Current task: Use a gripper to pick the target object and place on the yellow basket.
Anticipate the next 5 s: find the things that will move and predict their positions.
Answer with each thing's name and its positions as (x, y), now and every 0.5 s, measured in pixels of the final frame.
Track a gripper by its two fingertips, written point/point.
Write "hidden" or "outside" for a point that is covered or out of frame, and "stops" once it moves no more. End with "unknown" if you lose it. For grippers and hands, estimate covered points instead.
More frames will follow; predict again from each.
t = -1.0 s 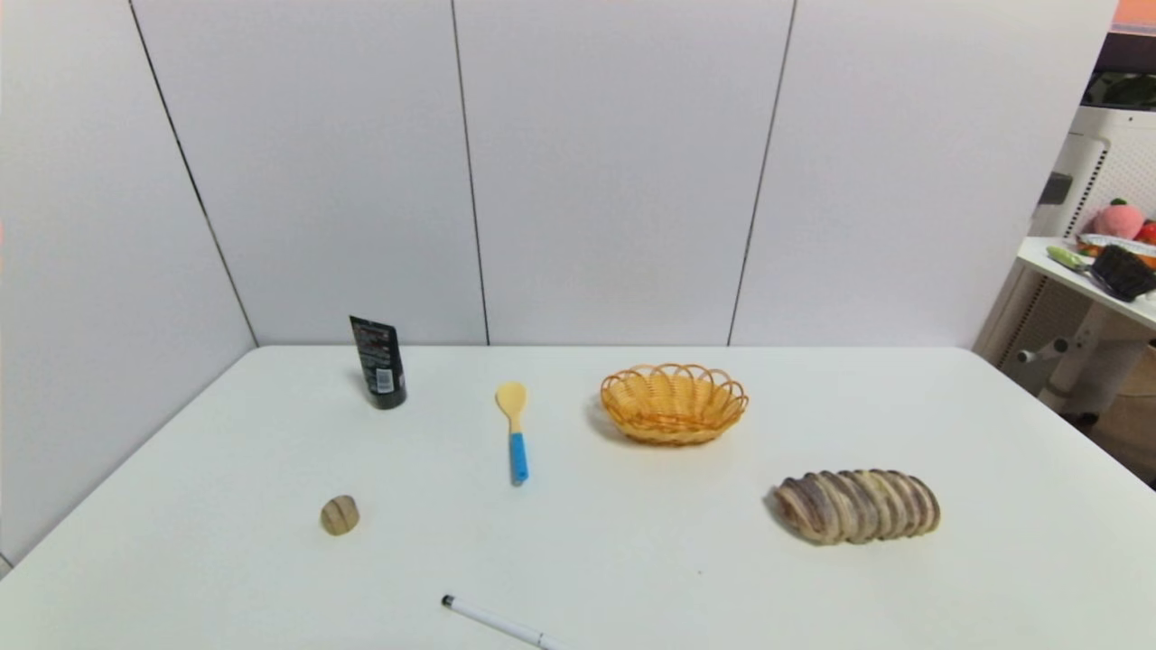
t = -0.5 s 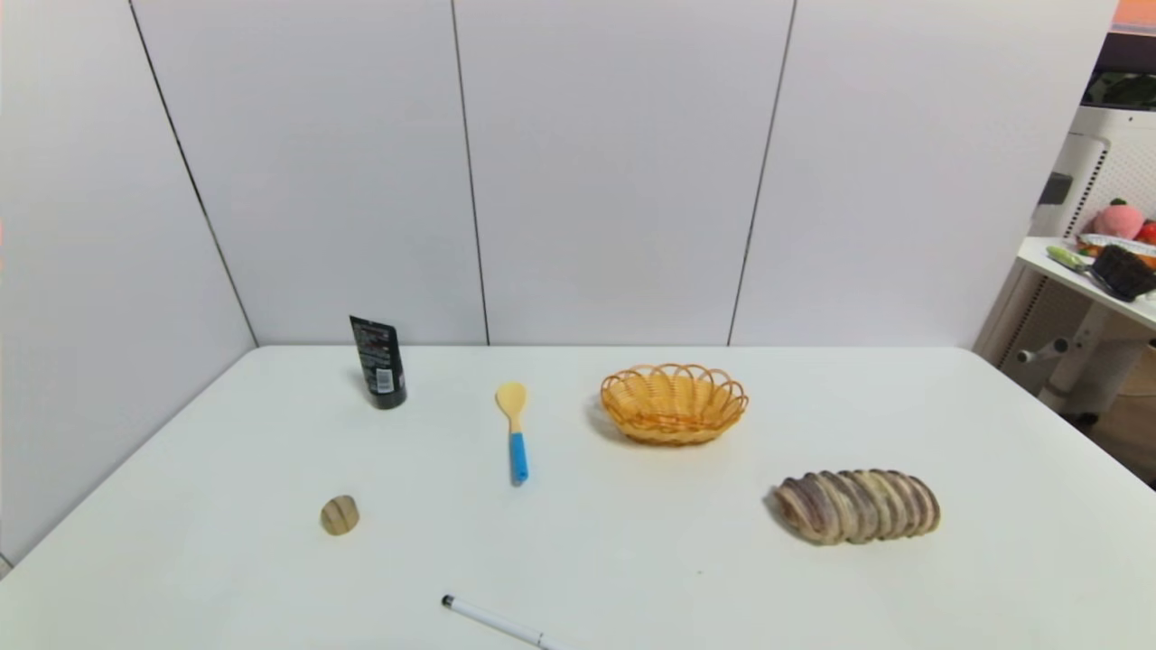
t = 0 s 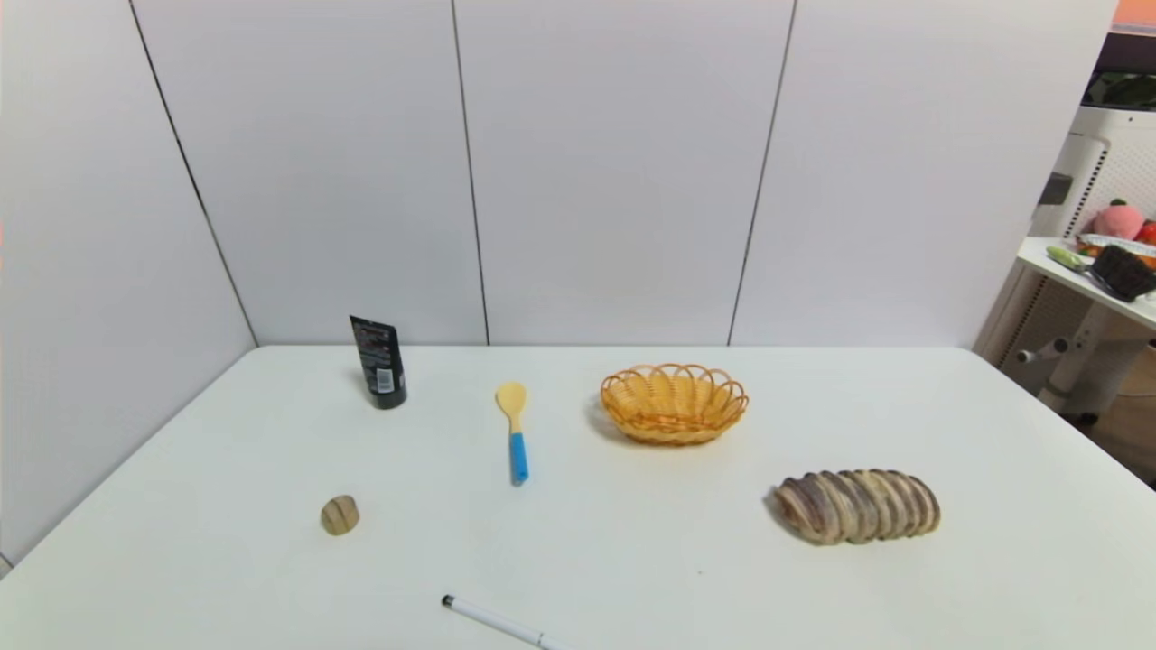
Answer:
black robot gripper: outside outside outside (306, 488)/(359, 521) (316, 491)/(381, 516) (325, 501)/(369, 518) (321, 507)/(347, 518) (414, 456)/(441, 463) (507, 404)/(535, 409) (595, 357)/(624, 359) (614, 372)/(641, 376)

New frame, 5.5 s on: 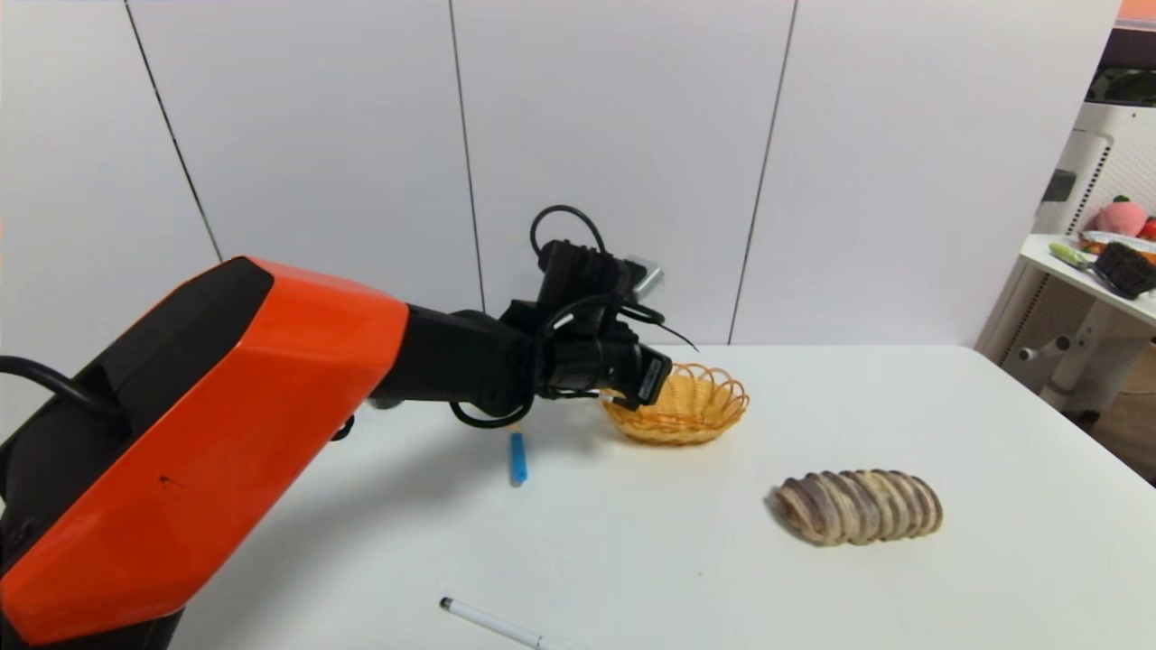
black robot gripper: (630, 386)/(657, 392) (608, 378)/(659, 381) (550, 385)/(625, 392) (257, 494)/(351, 541) (77, 589)/(179, 633) (47, 641)/(148, 648) outside outside outside outside outside

